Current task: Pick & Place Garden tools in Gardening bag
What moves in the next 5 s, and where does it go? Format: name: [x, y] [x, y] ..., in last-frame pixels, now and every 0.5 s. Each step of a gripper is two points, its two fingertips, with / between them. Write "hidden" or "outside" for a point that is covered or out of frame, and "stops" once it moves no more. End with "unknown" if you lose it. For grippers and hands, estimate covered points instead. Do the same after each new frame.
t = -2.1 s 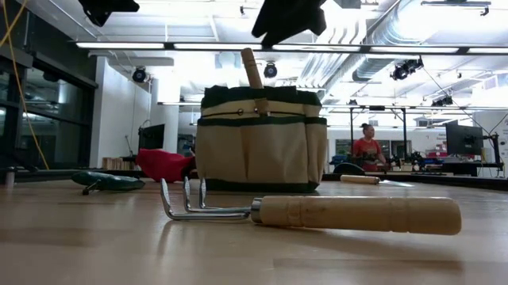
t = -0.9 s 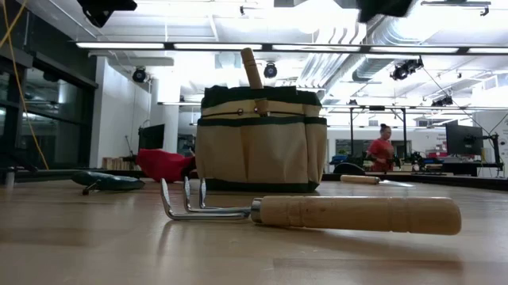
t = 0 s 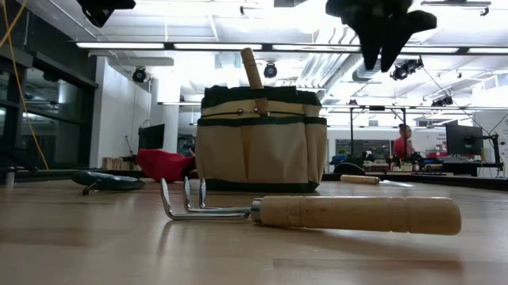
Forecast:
wooden-handled trowel: [375, 181] [375, 181] [375, 181] [376, 181] [376, 181] [377, 181] [362, 142] [340, 77] [319, 23] [291, 4] hidden
robot's left gripper: [136, 4]/outside [136, 5]/outside [139, 10]/outside [142, 13]/[141, 2] [143, 14]/[141, 3] [142, 14]/[141, 2] [143, 12]/[142, 0] outside outside outside outside
robot's right gripper: [372, 73]/[384, 74] [355, 110]/[370, 110] [368, 154]/[379, 154] [364, 175]/[375, 174] [366, 183]/[374, 183] [371, 183]/[373, 183] [359, 148]/[362, 148] [334, 71]/[338, 73] [311, 17]/[314, 20] outside outside

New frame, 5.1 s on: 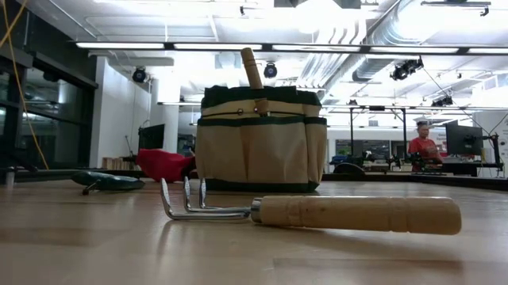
wooden-handled trowel: hidden hidden hidden hidden [278, 2] [239, 7] [200, 12] [189, 41] [209, 58] [217, 53] [224, 58]

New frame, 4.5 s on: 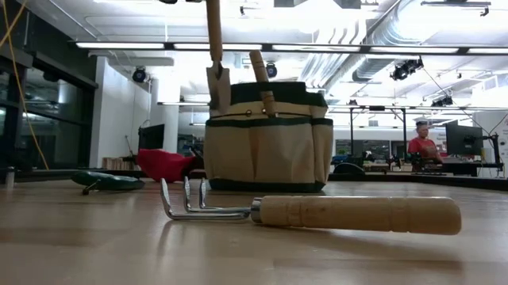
wooden-handled trowel: [217, 53] [224, 58] [231, 63] [237, 67] [235, 66] [234, 64] [233, 66] [235, 72] [235, 77] [234, 86] [231, 89]
tan and green gardening bag: [268, 139] [271, 139] [274, 140] [277, 140] [278, 140] [280, 140] [280, 140] [280, 141] [278, 140] [277, 141] [266, 141]
robot's left gripper: outside outside [241, 5]/[235, 5] [244, 11]/[238, 12] outside [235, 9]/[228, 10] [240, 3]/[233, 4] [237, 13]/[230, 13] [244, 28]/[238, 29] [242, 39]/[237, 39] [239, 43]/[234, 41]

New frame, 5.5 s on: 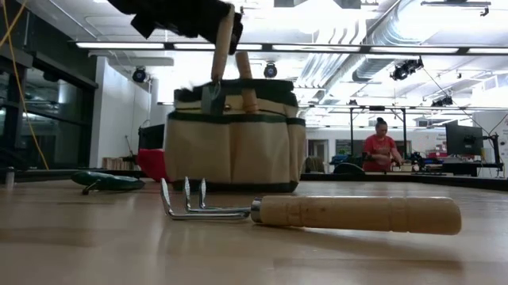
wooden-handled trowel: [217, 74] [233, 88] [236, 99] [236, 108] [236, 114] [236, 114] [234, 115] [227, 121] [220, 123] stops
tan and green gardening bag: [234, 137] [243, 142] [246, 144] stops
robot's left gripper: [237, 13]/[230, 7] [254, 39]/[250, 36] [254, 51]/[252, 49] [254, 52]/[250, 49] [243, 35]/[238, 31] [220, 10]/[220, 9] [245, 65]/[245, 65] [236, 78]/[236, 78] [223, 79]/[223, 79] [207, 62]/[207, 62] [220, 56]/[220, 56]

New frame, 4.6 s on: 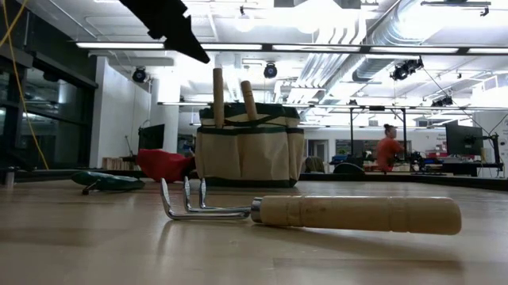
robot's left gripper: [208, 60]/[208, 60] [218, 61]/[218, 61] [218, 65]/[218, 65] [189, 31]/[189, 31] [113, 52]/[113, 52] outside outside outside outside outside outside

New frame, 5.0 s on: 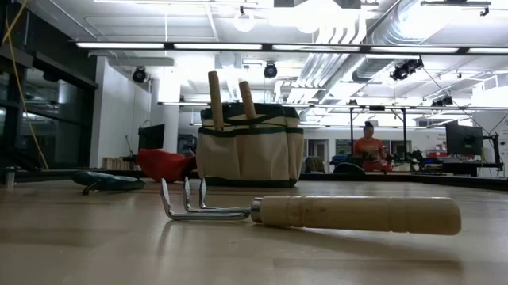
dark-handled pruning shears: hidden hidden hidden [6, 123] [10, 111] [36, 99] [73, 99] [82, 100] stops
robot's left gripper: outside outside outside outside outside outside [74, 19]/[74, 19] stops
robot's right gripper: outside outside outside outside outside outside outside outside/[160, 34] [107, 9]/[137, 47] [86, 26]/[117, 59] [94, 41]/[114, 59]

